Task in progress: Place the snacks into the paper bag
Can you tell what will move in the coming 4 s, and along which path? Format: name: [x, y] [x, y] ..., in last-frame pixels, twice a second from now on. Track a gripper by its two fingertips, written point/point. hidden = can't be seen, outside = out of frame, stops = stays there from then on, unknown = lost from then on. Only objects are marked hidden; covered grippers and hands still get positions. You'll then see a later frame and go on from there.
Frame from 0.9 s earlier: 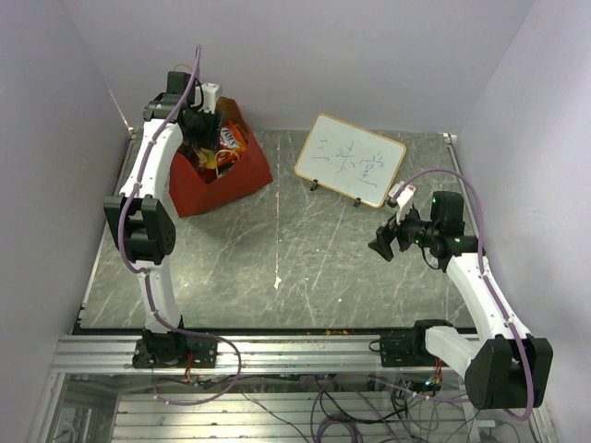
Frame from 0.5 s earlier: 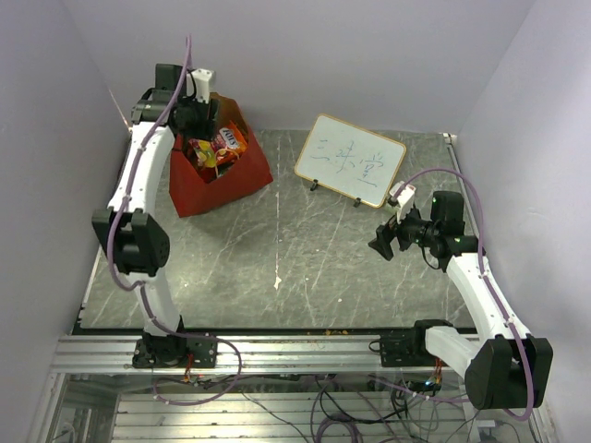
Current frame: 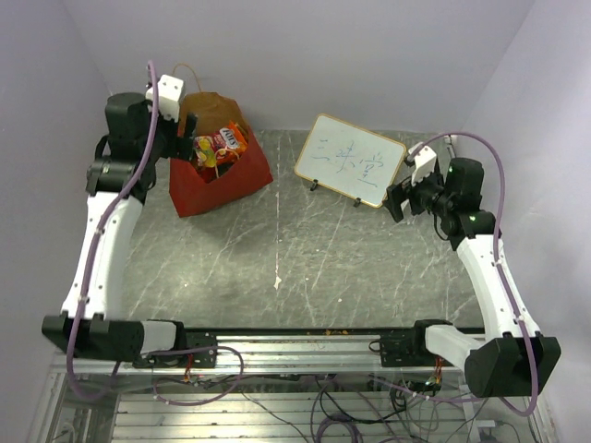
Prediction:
robot's left gripper: [152, 126]/[189, 137] [127, 149]/[168, 155] [130, 155]/[168, 158] [126, 162]/[166, 167] [127, 177]/[166, 180] [126, 180]/[163, 182] [136, 166]/[172, 172] [130, 169]/[168, 174] [130, 169]/[168, 174]
robot's right gripper: [384, 201]/[412, 182] [400, 182]/[436, 170] [411, 176]/[451, 165] [420, 176]/[462, 165] [425, 175]/[467, 166] [422, 176]/[463, 167] [420, 178]/[460, 168] stops

